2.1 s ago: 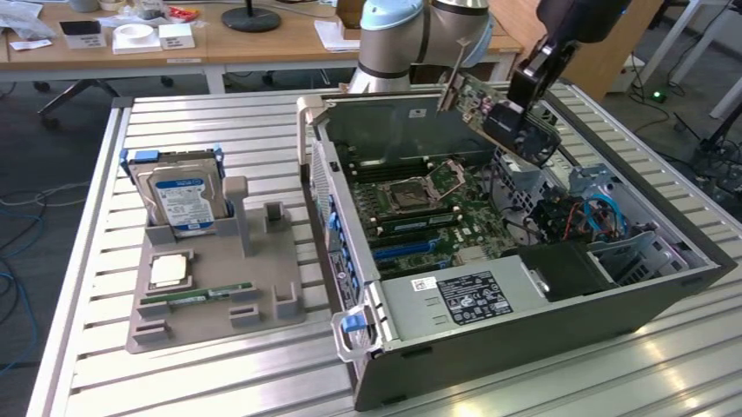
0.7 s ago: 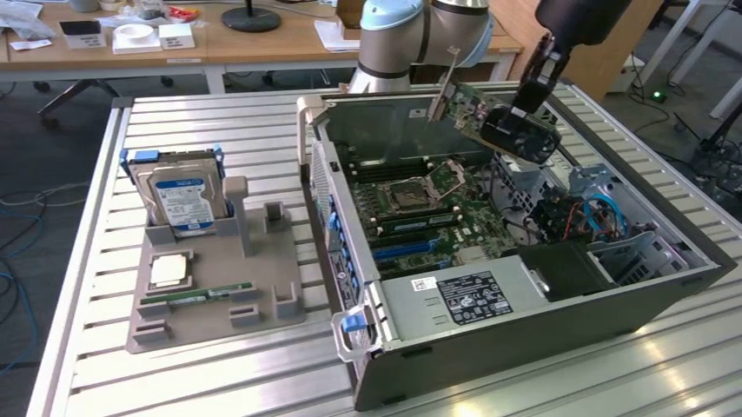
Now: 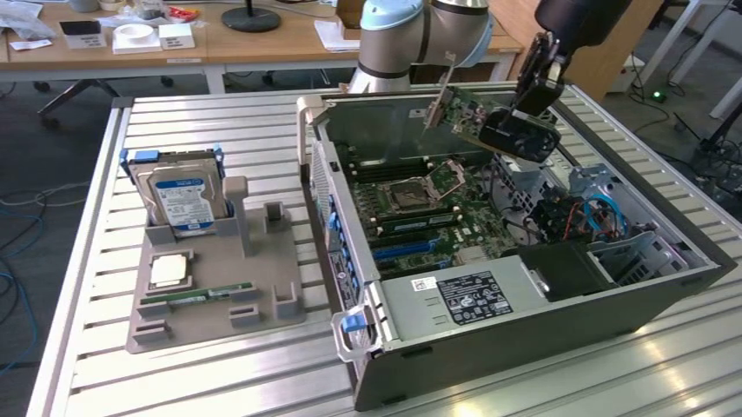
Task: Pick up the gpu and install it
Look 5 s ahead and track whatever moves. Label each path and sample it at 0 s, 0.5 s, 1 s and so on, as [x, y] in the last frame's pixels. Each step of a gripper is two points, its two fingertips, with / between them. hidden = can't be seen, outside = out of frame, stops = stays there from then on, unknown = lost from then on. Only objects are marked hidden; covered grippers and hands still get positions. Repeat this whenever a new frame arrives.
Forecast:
green graphics card with black cooler: [494, 124] [493, 126] [493, 128] [493, 130] [493, 131] [493, 133] [493, 135] [494, 139] [495, 142] stops
gripper: [512, 121]/[511, 128] [511, 122]/[511, 130] [510, 123]/[511, 131] [509, 124]/[512, 132] [508, 125]/[512, 133] [508, 126]/[512, 134] [509, 128]/[513, 137] [510, 131]/[515, 139] [510, 134]/[515, 143] stops

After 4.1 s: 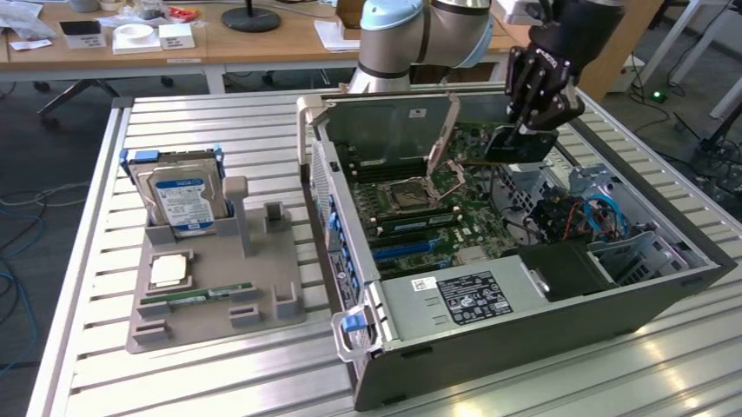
green graphics card with black cooler: [495, 142] [495, 145] [494, 148] [494, 151] [493, 153] [486, 154] [479, 155] [475, 156] [472, 157] [468, 157] [464, 158]
gripper: [510, 135]/[515, 144] [510, 137]/[516, 146] [510, 140]/[516, 149] [508, 143]/[514, 151] [508, 143]/[514, 152] [502, 144]/[508, 153] [491, 146]/[497, 154] [485, 147]/[491, 155] [483, 147]/[489, 155] [479, 147]/[485, 156] [472, 149]/[478, 158]

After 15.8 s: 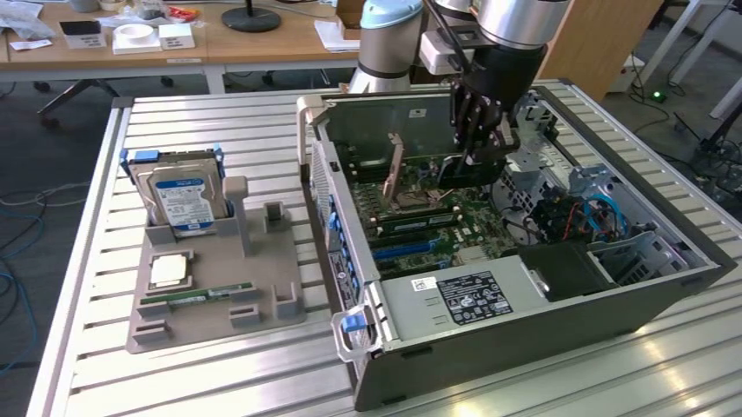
green graphics card with black cooler: [446, 174] [446, 175] [445, 176] [444, 179] [443, 183] [442, 187] [441, 190] [440, 193] [439, 195] [438, 198] [438, 202]
gripper: [459, 163]/[464, 172] [459, 163]/[464, 172] [458, 165]/[463, 174] [457, 169]/[462, 177] [456, 172]/[461, 181] [455, 176]/[460, 184] [453, 179]/[458, 188] [452, 183]/[457, 191] [451, 186]/[455, 195] [452, 189]/[457, 198] [453, 192]/[458, 201]

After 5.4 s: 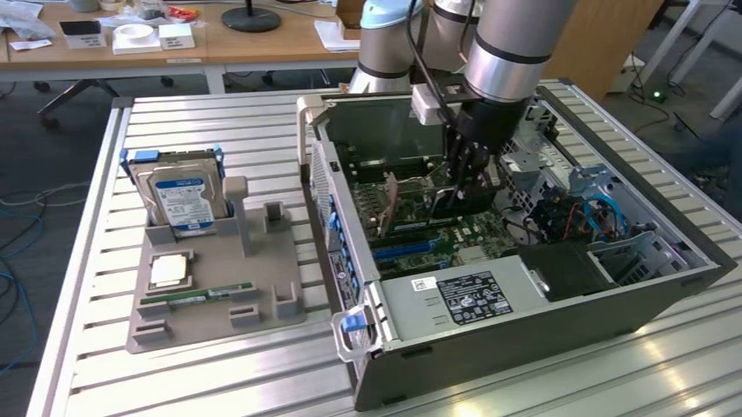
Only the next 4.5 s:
green graphics card with black cooler: [437, 205] [437, 208] [436, 210] [434, 212] [432, 213] [430, 215] [430, 216] stops
gripper: [452, 195]/[457, 204] [451, 198]/[456, 207] [451, 200]/[455, 209] [448, 200]/[453, 209] [445, 201]/[449, 210] [445, 203]/[449, 212] [445, 205]/[450, 214] [443, 208]/[448, 217] stops

